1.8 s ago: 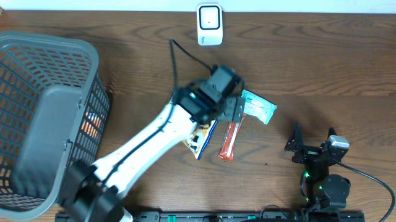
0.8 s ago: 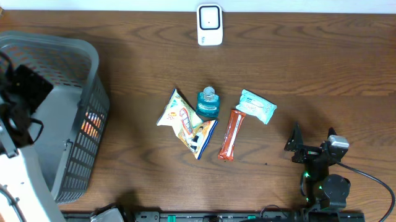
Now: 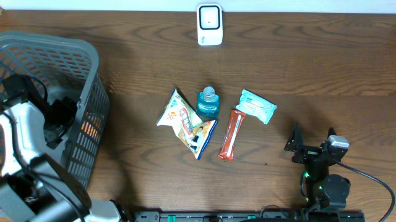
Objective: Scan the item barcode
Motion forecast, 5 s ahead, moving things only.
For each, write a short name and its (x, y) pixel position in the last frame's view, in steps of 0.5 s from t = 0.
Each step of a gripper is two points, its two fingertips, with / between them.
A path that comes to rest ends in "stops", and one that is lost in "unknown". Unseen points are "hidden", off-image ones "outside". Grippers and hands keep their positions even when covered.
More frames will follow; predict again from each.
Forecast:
small orange packet: (90, 125) (89, 129) (88, 132) (88, 132) (87, 133) hidden (79, 133) (79, 133) (79, 133) (70, 131) (47, 123)
robot's left gripper: (61, 139)/(79, 114) (77, 129)/(88, 116) (83, 124)/(84, 123) (50, 115)/(55, 108) (71, 152)/(89, 127) (87, 144)/(88, 143) (55, 137)/(55, 136) (56, 140)/(74, 114) (70, 145)/(89, 122) (74, 139)/(81, 131) (38, 123)/(43, 111)

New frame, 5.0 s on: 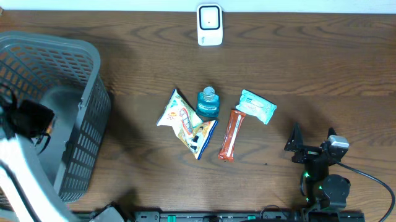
small orange packet: (46, 126) (62, 90) hidden (254, 136) stops
robot's left gripper: (38, 125)/(44, 113) (92, 90)/(99, 83) (220, 114)/(232, 115) (233, 132)/(261, 137) (249, 132)/(251, 132) (253, 136)/(254, 137) (250, 128)/(254, 129) (182, 18)/(233, 25) (157, 35)/(197, 55) (116, 53)/(167, 71) (53, 106)/(109, 123)
robot's right gripper: (296, 123)/(328, 128) (296, 123)/(328, 128) (296, 123)/(328, 128) (296, 123)/(328, 128) (296, 123)/(328, 128) (296, 123)/(328, 128) (296, 123)/(328, 128) (296, 123)/(328, 128) (296, 123)/(328, 128) (291, 123)/(319, 127) (269, 132)/(290, 127)

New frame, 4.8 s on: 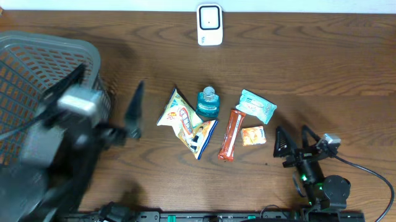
robot's left gripper: (81, 71)/(134, 85) (40, 173)/(99, 196) (19, 220)/outside outside/(58, 218) (31, 174)/(80, 168) (30, 175)/(79, 168) (30, 175)/(79, 168) (28, 175)/(78, 169) (26, 175)/(76, 169) (46, 157)/(95, 157) (92, 128)/(125, 126)
robot's right gripper: (277, 127)/(300, 126) (266, 135)/(283, 130) (266, 135)/(280, 131) (269, 131)/(286, 140) (254, 120)/(270, 129) (254, 130)/(266, 135) (251, 132)/(263, 136) (250, 135)/(250, 135) (255, 133)/(255, 133) stops

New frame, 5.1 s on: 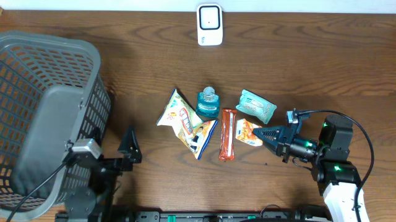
small orange packet: (249, 133) (249, 136) (248, 139) (249, 138) (249, 138) (256, 125) (264, 77) (229, 48) (208, 18) (204, 9) hidden
robot's left gripper: (98, 128)/(128, 124) (110, 134)/(135, 128) (115, 138)/(141, 133) (114, 133)/(145, 135) (110, 125)/(143, 128) stops
robot's right gripper: (254, 132)/(254, 132) (253, 136)/(253, 136) (252, 140)/(252, 140) (254, 138)/(254, 138) (254, 138)/(254, 138) (265, 122)/(265, 122) (269, 75)/(269, 75) (233, 46)/(233, 46) (211, 9)/(211, 9) (212, 6)/(212, 6) outside

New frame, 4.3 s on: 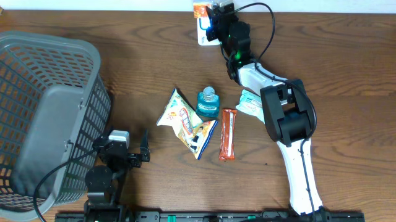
light teal wipes pack: (256, 106) (256, 106) (256, 106) (256, 106) (256, 106) (256, 106) (256, 106) (256, 106) (246, 104) (257, 118) (263, 123)
robot's right gripper: (210, 7)/(210, 7) outside outside outside outside outside (279, 56)/(298, 74) (257, 102)/(277, 122) (259, 106)/(259, 106) (269, 125)/(269, 125) (275, 138)/(275, 138)

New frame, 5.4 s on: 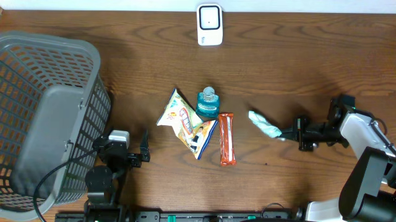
light teal wipes pack: (265, 125) (265, 122) (264, 120) (263, 118) (266, 117) (255, 122) (249, 121) (250, 113) (250, 100) (235, 75) (213, 38)
robot's right gripper: (277, 134)/(277, 134) (276, 108)/(284, 119) (254, 101)/(281, 97) (253, 121)/(278, 107) (272, 115)/(273, 115) (243, 125)/(244, 124) (248, 127)/(248, 127) (246, 114)/(246, 114) (246, 111)/(246, 111) (234, 72)/(234, 72) (210, 36)/(210, 36)

